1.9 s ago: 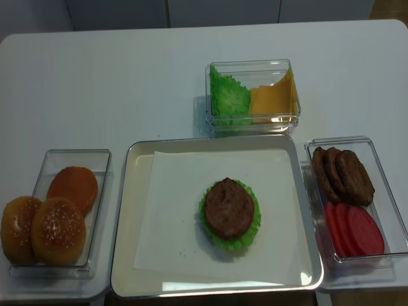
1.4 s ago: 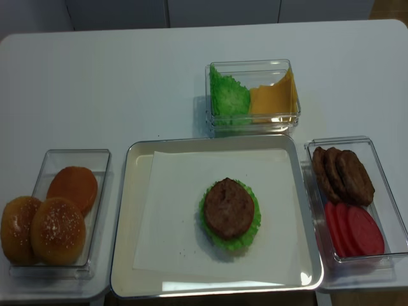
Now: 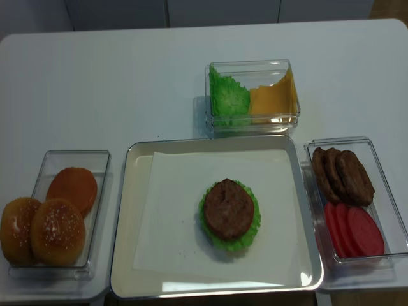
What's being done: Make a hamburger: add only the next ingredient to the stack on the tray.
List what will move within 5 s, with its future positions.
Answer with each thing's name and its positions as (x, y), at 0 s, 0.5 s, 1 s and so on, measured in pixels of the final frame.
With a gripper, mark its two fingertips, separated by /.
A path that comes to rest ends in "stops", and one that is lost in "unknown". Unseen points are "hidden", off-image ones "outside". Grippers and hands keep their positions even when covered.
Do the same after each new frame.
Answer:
sesame top bun: (22, 230) (22, 230) (22, 230) (22, 230) (22, 230) (22, 230) (22, 230) (22, 230) (26, 225) (21, 194) (5, 103)
black gripper: outside outside (6, 204)/(1, 229) (20, 207)/(9, 228) (26, 206)/(12, 226) (25, 205)/(12, 224) (24, 211)/(12, 224) (24, 215)/(14, 224) (26, 211)/(17, 218) (18, 184)/(10, 191) outside

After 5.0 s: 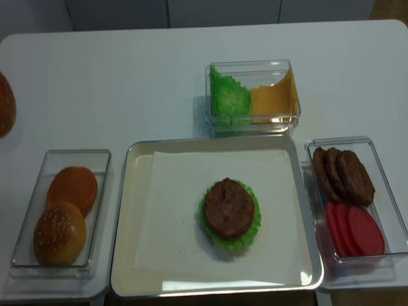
sesame top bun: (0, 103) (59, 94) (101, 120) (125, 149) (149, 166) (176, 174) (206, 187) (216, 188) (223, 188) (230, 190) (235, 195)
black gripper: outside (64, 75)/(54, 82) (92, 103)/(82, 111) (113, 133)/(104, 140) (139, 150)/(129, 158) (167, 157)/(158, 165) (198, 168)/(189, 177) (208, 170)/(199, 178) (214, 169)/(205, 178) (221, 171)/(212, 180) (225, 177)/(216, 186)

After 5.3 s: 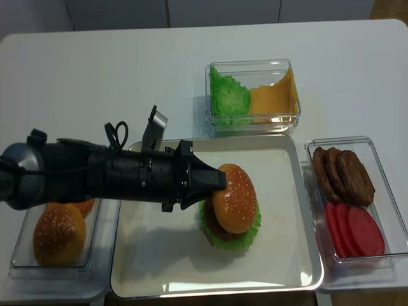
sesame top bun: (235, 198) (235, 199) (233, 199) (231, 201) (228, 202) (224, 202) (220, 201) stops
patty and lettuce stack: (229, 213) (229, 213) (229, 213) (229, 213) (229, 213) (227, 213) (222, 212) stops
white paper liner: (219, 215) (219, 215) (219, 215) (219, 215) (219, 215) (216, 214) (212, 214) stops
black gripper: (225, 180)/(216, 189) (225, 181)/(216, 190) (225, 179)/(215, 192) (227, 176)/(212, 195) (226, 175)/(210, 198) (223, 174)/(206, 197) (219, 174)/(201, 196) (216, 175)/(197, 195) (209, 177)/(188, 193) (203, 179)/(179, 192) (171, 181)/(148, 192)

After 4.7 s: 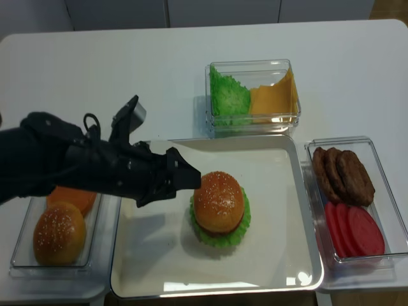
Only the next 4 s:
black gripper: (200, 180)/(175, 191) (154, 181)/(132, 192) (106, 192)/(86, 206) (52, 226)/(31, 250) (24, 295)/(6, 305) outside outside outside outside

